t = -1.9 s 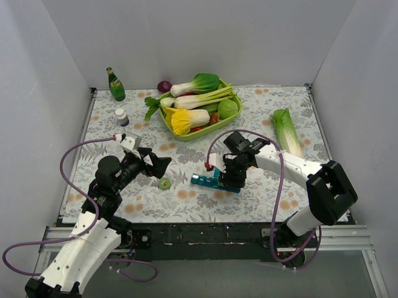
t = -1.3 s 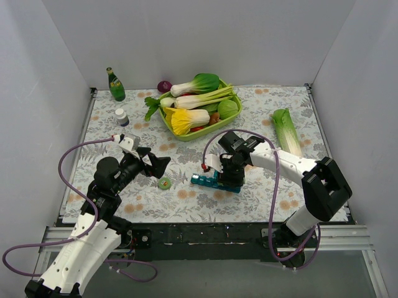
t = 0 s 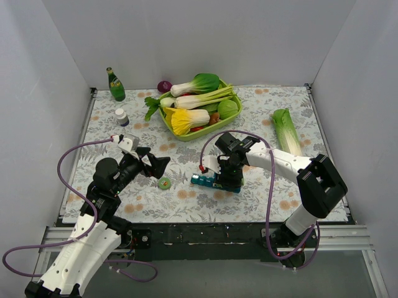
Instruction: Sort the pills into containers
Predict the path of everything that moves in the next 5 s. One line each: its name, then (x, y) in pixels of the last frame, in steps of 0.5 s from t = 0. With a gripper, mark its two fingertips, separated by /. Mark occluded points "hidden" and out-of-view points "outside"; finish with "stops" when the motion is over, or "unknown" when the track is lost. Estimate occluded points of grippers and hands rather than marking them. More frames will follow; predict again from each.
green pill bottle: (232, 179) (226, 172) (238, 163) (242, 155) (241, 160) (240, 163) (236, 168) (233, 169) (230, 169) stops
green bottle cap: (164, 183) (164, 183) (164, 183) (164, 183) (164, 183) (175, 177) (193, 166) (205, 165) (218, 164) stops
robot's left gripper: (150, 148)/(169, 156) (153, 150)/(171, 157) (160, 167)/(176, 163) (158, 182)/(176, 174) (156, 186)/(175, 180) (160, 184)/(171, 182) (189, 167)/(197, 164) (209, 164)/(214, 159) (214, 166)/(219, 160) (216, 167)/(222, 162) (217, 167)/(224, 162)
robot's right gripper: (230, 189)/(230, 178) (227, 181)/(228, 170) (230, 171)/(234, 156) (231, 160)/(238, 146) (230, 165)/(237, 152) (230, 167)/(237, 153) (226, 174)/(231, 161) (222, 176)/(226, 163) stops

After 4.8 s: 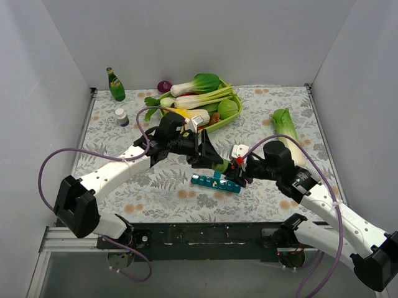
green pill bottle: (231, 170) (231, 172) (230, 180) (229, 189) (235, 179) (240, 170) (247, 158) (252, 154) (252, 154) (251, 157) (249, 167)
green bottle cap: (220, 165) (220, 166) (219, 173) (219, 180) (225, 172) (230, 164) (238, 153) (243, 149) (243, 150) (242, 152) (240, 160)
robot's left gripper: (216, 167)/(223, 162) (218, 168)/(224, 163) (215, 175)/(220, 174) (216, 181)/(221, 182) (214, 166)/(223, 168) (198, 150)/(209, 153) (210, 148)/(223, 139) (227, 143)/(242, 132) (236, 148)/(248, 141) (239, 148)/(248, 144) (239, 157)/(248, 159)
robot's right gripper: (224, 177)/(227, 164) (224, 178)/(227, 166) (221, 189)/(222, 178) (222, 195)/(221, 187) (224, 187)/(224, 177) (230, 180)/(232, 166) (241, 163)/(247, 149) (246, 157)/(253, 144) (246, 158)/(253, 145) (244, 160)/(251, 147) (239, 174)/(245, 162)

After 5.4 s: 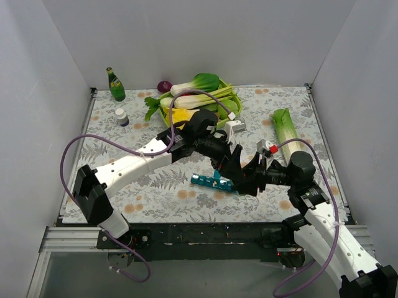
green pill bottle: (241, 182) (242, 174) (247, 161) (249, 159) (250, 159) (247, 166) (239, 188) (237, 189) (242, 177) (250, 164) (251, 162)
green bottle cap: (235, 174) (235, 167) (239, 157) (239, 156) (240, 156) (238, 162) (232, 181) (232, 180) (236, 171) (243, 160) (243, 159)
robot's left gripper: (236, 169)/(244, 179) (213, 142)/(221, 147) (210, 158)/(219, 152) (226, 162)/(241, 150) (233, 159)/(242, 152) (232, 163)/(242, 160) (227, 178)/(233, 186) (217, 171)/(227, 192) (204, 161)/(218, 170) (218, 163)/(236, 156) (227, 162)/(246, 152)
robot's right gripper: (231, 186)/(232, 175) (233, 183)/(234, 171) (240, 166)/(245, 151) (242, 162)/(246, 148) (242, 164)/(246, 150) (238, 171)/(242, 157) (230, 197)/(232, 185) (230, 196)/(230, 185) (233, 185)/(235, 171) (244, 168)/(249, 155) (247, 166)/(251, 153)

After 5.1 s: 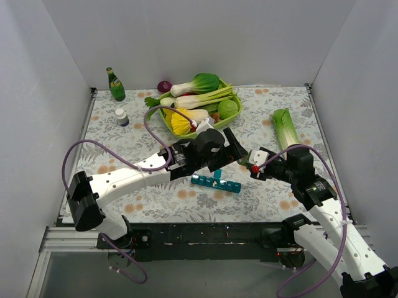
green pill bottle: (251, 162) (251, 165) (248, 175) (242, 185) (240, 186) (247, 175) (248, 170) (248, 168) (246, 174) (238, 189) (237, 188)
green bottle cap: (243, 158) (243, 161) (241, 170) (237, 178) (236, 177) (239, 171) (238, 168) (239, 166) (238, 169) (234, 181) (234, 178)
robot's left gripper: (228, 161)/(246, 152) (234, 159)/(246, 153) (235, 163)/(245, 160) (234, 176)/(239, 183) (220, 167)/(229, 189) (211, 164)/(225, 169) (226, 164)/(245, 158) (228, 167)/(244, 161) (233, 166)/(243, 166) (233, 176)/(236, 187) (216, 160)/(226, 181)
robot's right gripper: (247, 167)/(251, 153) (247, 168)/(251, 155) (244, 176)/(248, 163) (234, 195)/(237, 185) (233, 193)/(234, 183) (238, 181)/(239, 167) (240, 175)/(242, 160) (241, 173)/(243, 159) (239, 178)/(242, 164) (230, 197)/(230, 186) (231, 195)/(231, 185)

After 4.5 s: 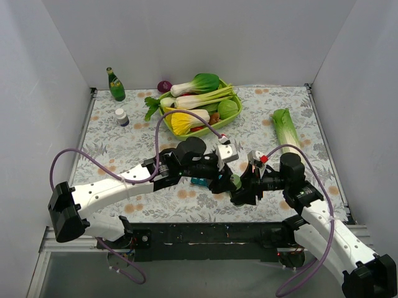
green pill bottle: (238, 190) (237, 188) (238, 187) (238, 187) (225, 181) (188, 166) (156, 151) (125, 136) (116, 131) stops
green bottle cap: (234, 182) (234, 178) (236, 178) (236, 178) (236, 178) hidden hidden (114, 126) stops
robot's left gripper: (232, 177)/(236, 188) (215, 159)/(226, 179) (223, 173)/(237, 180) (232, 177)/(243, 182) (232, 178)/(240, 183) (193, 165)/(203, 167) (119, 141)/(129, 136) (109, 132)/(118, 128) (104, 126)/(122, 116) (157, 143)/(168, 141) (194, 164)/(203, 164)
robot's right gripper: (230, 198)/(230, 187) (231, 195)/(231, 185) (231, 194)/(232, 183) (231, 194)/(232, 183) (231, 195)/(232, 181) (232, 193)/(235, 174) (236, 186)/(242, 165) (238, 184)/(245, 164) (239, 186)/(243, 167) (234, 188)/(235, 171) (227, 194)/(227, 175)

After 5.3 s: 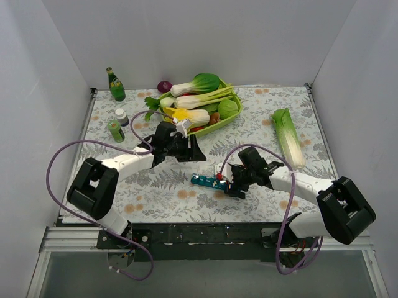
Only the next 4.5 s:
robot's left gripper: (198, 159)/(206, 159) (210, 160)/(214, 159) (218, 168)/(219, 167) (216, 179)/(217, 179) (215, 183)/(215, 183) (217, 173)/(218, 173) (214, 181)/(215, 181) (214, 174)/(215, 174) (210, 187)/(211, 187) (211, 175)/(212, 175)
robot's right gripper: (229, 195)/(228, 179) (229, 192)/(229, 182) (228, 191)/(229, 182) (227, 190)/(228, 181) stops

